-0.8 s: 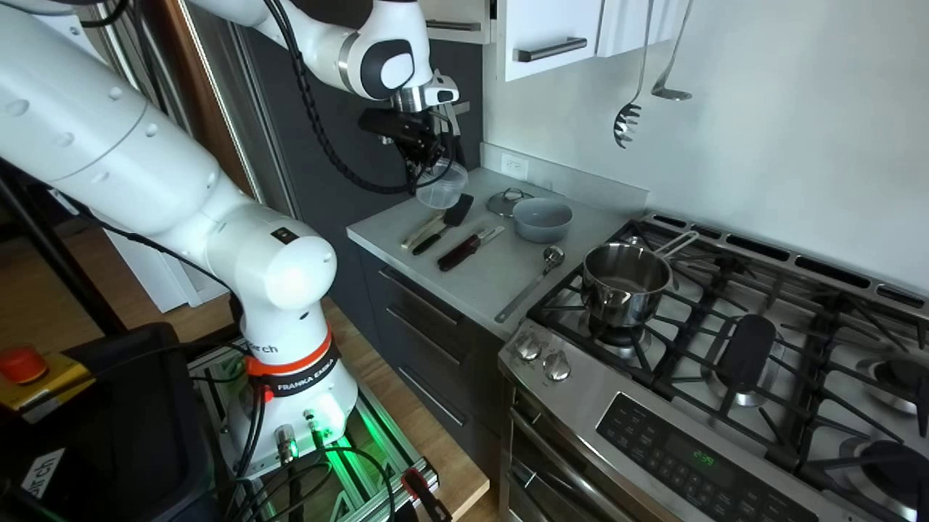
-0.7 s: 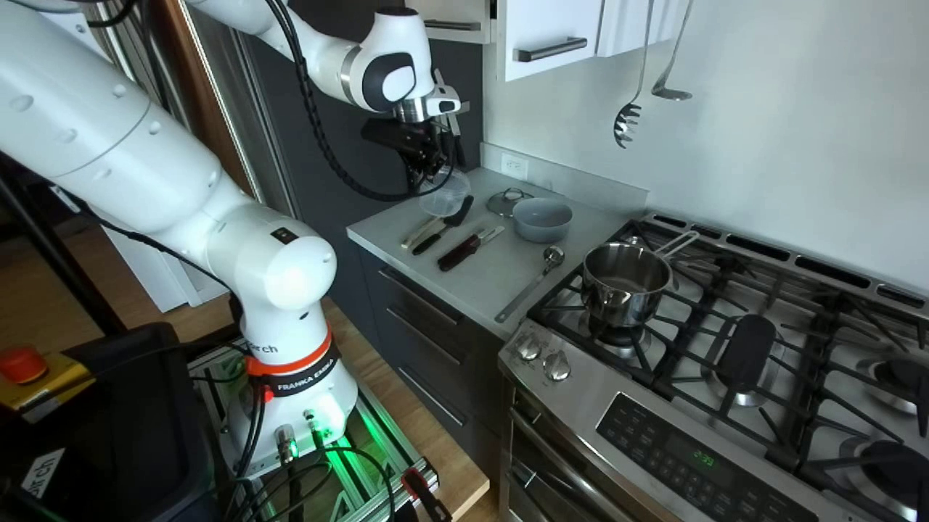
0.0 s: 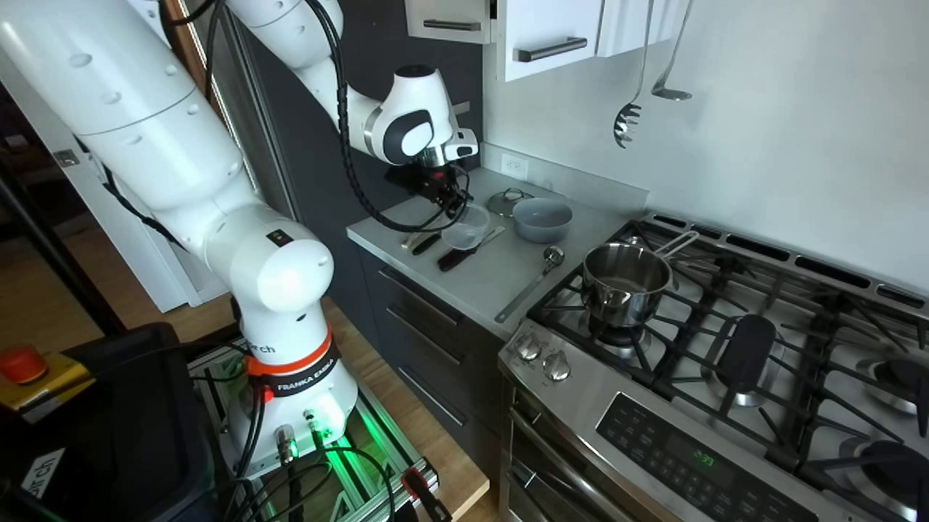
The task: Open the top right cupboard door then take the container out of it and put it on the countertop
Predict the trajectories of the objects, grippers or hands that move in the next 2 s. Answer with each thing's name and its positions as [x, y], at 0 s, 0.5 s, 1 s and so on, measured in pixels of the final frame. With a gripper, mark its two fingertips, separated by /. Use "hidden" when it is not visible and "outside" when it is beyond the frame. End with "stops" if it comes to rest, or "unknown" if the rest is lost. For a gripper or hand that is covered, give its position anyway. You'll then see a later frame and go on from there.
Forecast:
clear plastic container: [464, 226] [475, 252] [477, 262] stops
gripper: [451, 218]/[449, 217] [463, 242]/[461, 241] [466, 255]/[465, 254] [472, 256]/[464, 250] [470, 245]/[448, 231]

